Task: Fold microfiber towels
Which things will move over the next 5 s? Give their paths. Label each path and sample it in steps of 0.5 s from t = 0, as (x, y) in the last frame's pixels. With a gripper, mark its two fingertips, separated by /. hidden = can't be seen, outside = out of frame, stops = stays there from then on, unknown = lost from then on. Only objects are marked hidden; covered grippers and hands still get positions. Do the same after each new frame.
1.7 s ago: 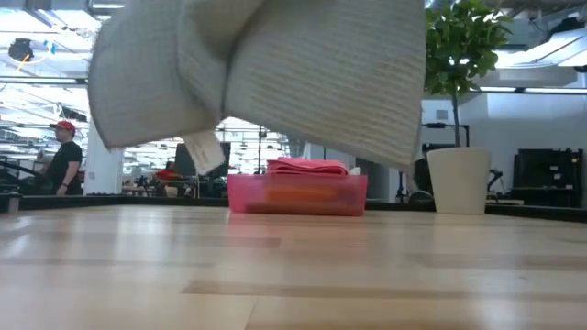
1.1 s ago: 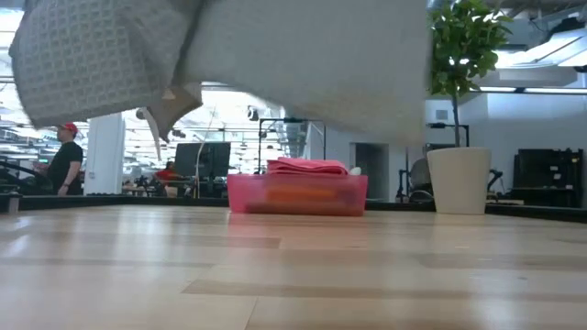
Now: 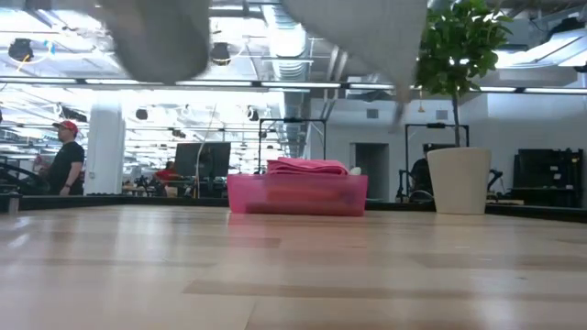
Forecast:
light grey waffle-weave towel: (280, 5) (290, 3) (310, 17) (302, 59) (255, 88) (197, 101) (142, 115) (155, 99) (174, 82) (218, 85) (302, 152)
robot's left gripper: outside outside outside outside outside outside outside outside outside (177, 17)/(177, 17) (190, 20)/(188, 16)
robot's right gripper: outside outside outside outside (439, 37)/(432, 44) (344, 90)/(343, 107) (256, 202)/(265, 204) (273, 240)/(275, 238) (452, 89)/(452, 89) (462, 52)/(462, 52) (458, 72)/(458, 72)

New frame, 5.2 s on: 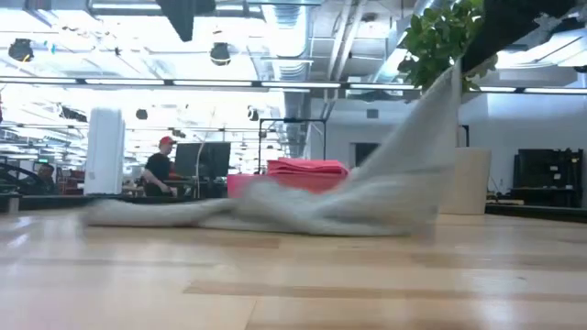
light grey waffle-weave towel: (344, 191) (390, 183) (393, 183) (393, 184) (393, 185) (324, 140) (302, 111) (314, 100) (302, 106) (290, 112) (280, 119)
robot's left gripper: (185, 40)/(180, 33) (296, 68)/(293, 62) (320, 183)/(322, 193) (342, 190)/(349, 185) (345, 188)/(345, 188) (275, 6)/(275, 6) (225, 2)/(225, 2) outside (161, 14)/(161, 14) outside outside
robot's right gripper: (462, 69)/(462, 69) (489, 60)/(489, 60) (494, 56)/(494, 56) (496, 55)/(496, 56) (497, 55)/(496, 55) (509, 61)/(509, 61) (445, 25)/(445, 25) (442, 10)/(442, 10) (515, 8)/(515, 8) outside outside

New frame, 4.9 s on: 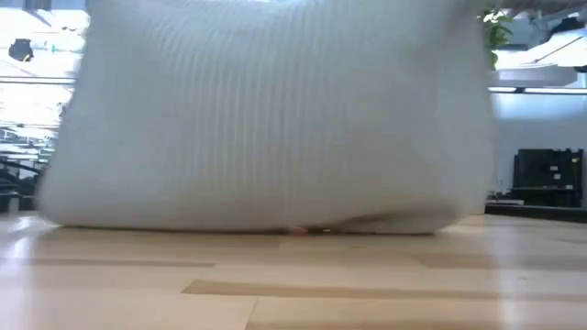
light grey waffle-weave towel: (280, 117) (281, 127) (283, 137) (284, 147) (262, 177) (246, 192) (255, 189) (265, 193) (269, 203) (279, 217) (284, 226)
robot's left gripper: outside outside (142, 26)/(142, 26) outside outside outside (14, 121)/(14, 121) (41, 121)/(41, 121) (15, 152)/(15, 152) outside (50, 137)/(43, 134)
robot's right gripper: outside outside (476, 29)/(476, 29) outside (515, 86)/(514, 85) (485, 165)/(484, 164) (531, 156)/(530, 155) (539, 152)/(537, 151) (521, 155)/(518, 151) (489, 176)/(486, 169) (467, 148)/(460, 131)

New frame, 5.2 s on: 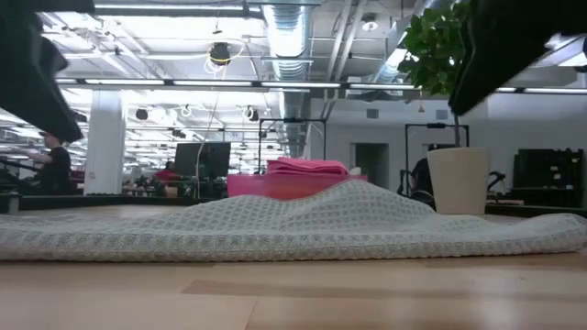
light grey waffle-weave towel: (284, 228) (284, 228) (284, 228) (284, 228) (284, 228) (284, 230) (273, 226) (264, 228) (264, 228) (261, 226) (259, 228)
robot's left gripper: (75, 139)/(69, 138) (92, 157)/(73, 154) (104, 197)/(81, 198) (104, 219)/(82, 223) (93, 222)/(71, 225) (83, 218)/(83, 218) (68, 180)/(67, 180) (54, 204)/(50, 204) (59, 204)/(36, 205) (59, 188)/(58, 188) (27, 190)/(27, 190)
robot's right gripper: (457, 115)/(453, 106) (464, 94)/(457, 92) (463, 93)/(456, 92) (474, 95)/(464, 95) (477, 94)/(466, 94) (477, 94)/(466, 95) (476, 94)/(466, 94) (488, 89)/(473, 92) stops

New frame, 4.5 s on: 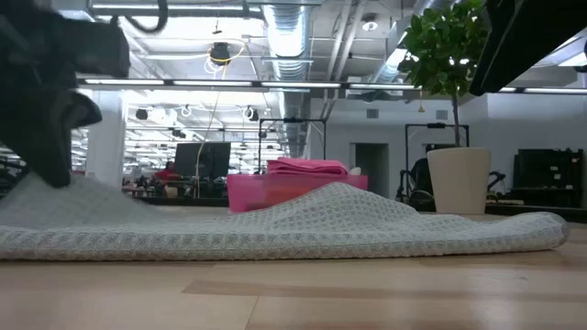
light grey waffle-weave towel: (261, 226) (259, 228) (257, 229) (257, 229) (255, 226) (251, 227) (248, 229) (246, 231) stops
robot's left gripper: (59, 188)/(58, 188) (27, 190)/(27, 190) (49, 184)/(39, 185) (85, 155)/(83, 147) (64, 243)/(60, 247) (57, 241)/(54, 244) (54, 242)/(51, 245) (56, 239)/(52, 242) (51, 237)/(47, 240) (44, 194)/(37, 192) outside
robot's right gripper: (489, 89)/(474, 92) (489, 89)/(474, 92) (474, 83)/(464, 91) (361, 156)/(373, 140) (378, 233)/(388, 207) (349, 150)/(366, 137) (354, 227)/(372, 214) (341, 158)/(361, 155) (357, 207)/(375, 198) (397, 181)/(415, 182) (407, 225)/(426, 221)

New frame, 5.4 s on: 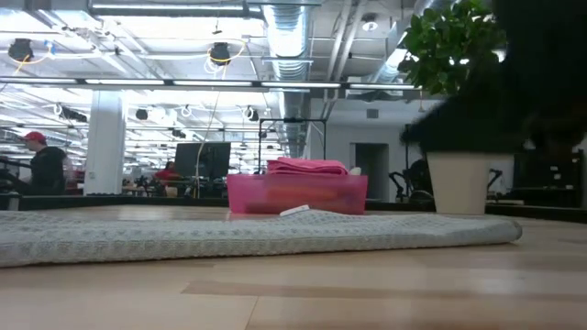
light grey waffle-weave towel: (243, 235) (242, 235) (241, 235) (240, 236) (240, 236) (240, 236) (237, 238) (234, 239) stops
robot's right gripper: (401, 144)/(420, 152) (433, 226)/(450, 221) (423, 136)/(435, 141) (392, 179)/(406, 179) (372, 219)/(387, 216) (371, 222)/(385, 219) (374, 224)/(387, 220) (373, 222)/(385, 218) (377, 220)/(388, 217) (371, 196)/(381, 195) (305, 133)/(316, 141)

